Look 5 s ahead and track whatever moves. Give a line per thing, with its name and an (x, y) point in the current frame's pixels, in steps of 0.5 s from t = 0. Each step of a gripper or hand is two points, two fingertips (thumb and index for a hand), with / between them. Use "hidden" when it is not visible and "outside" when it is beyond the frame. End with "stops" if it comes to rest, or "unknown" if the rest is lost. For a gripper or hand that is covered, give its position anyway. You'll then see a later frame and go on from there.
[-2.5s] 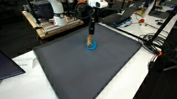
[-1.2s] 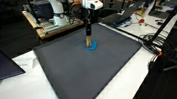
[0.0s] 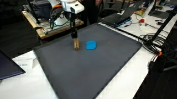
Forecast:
wooden roller: (76, 44) (77, 43) (80, 40) (87, 37) (92, 36) (92, 37) (92, 39) (91, 40) (92, 39) (94, 36) (95, 34)
human hand on the right: (96, 4)/(97, 5) (96, 4)/(97, 6) (97, 5)/(98, 6) (99, 4)/(100, 6) (100, 4)/(101, 6) (100, 4)/(101, 6) (100, 4)/(101, 6) (99, 4)/(101, 6) (99, 4)/(101, 6) (100, 4)/(101, 6) outside
gripper: (74, 35)/(74, 32) (74, 35)/(74, 31) (78, 30)/(77, 28) (84, 26)/(84, 23) (88, 27)/(89, 24) (88, 27)/(89, 24) (88, 29)/(89, 26) (86, 30)/(89, 27) (89, 28)/(92, 26) (94, 24)/(96, 23) (96, 21)/(98, 21)

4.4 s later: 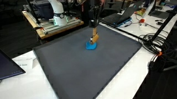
wooden roller: (94, 37) (95, 34) (96, 34) (96, 36) (98, 36) (102, 35) (101, 36) (101, 38) (98, 39) (94, 41) (90, 40)
gripper: (93, 25)/(96, 24) (96, 22)/(98, 21) (98, 23)/(99, 22) (100, 26)/(100, 25) (102, 25)/(101, 25) (105, 23)/(104, 22) (102, 25)/(103, 22) (99, 27)/(101, 24) (93, 30)/(97, 26) (87, 33)/(91, 29) (83, 33)/(87, 29)

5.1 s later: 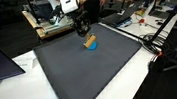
wooden roller: (90, 40) (87, 40) (85, 40) (87, 39) (88, 38) (89, 38) stops
gripper: (82, 33)/(86, 29) (79, 33)/(83, 29) (78, 32)/(81, 29) (77, 31)/(79, 28) (79, 31)/(80, 27) (81, 29)/(83, 26) (82, 29)/(83, 26) (82, 30)/(83, 27) (82, 30)/(83, 28) (81, 32)/(82, 29) (81, 32)/(82, 29)

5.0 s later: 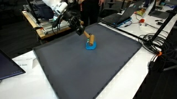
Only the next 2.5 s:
wooden roller: (90, 39) (92, 38) (96, 35) (98, 33) (98, 30) (98, 27)
gripper: (81, 32)/(82, 29) (83, 31)/(84, 28) (88, 28)/(88, 25) (93, 23)/(93, 21) (96, 17)/(96, 15) (97, 14)/(98, 11)

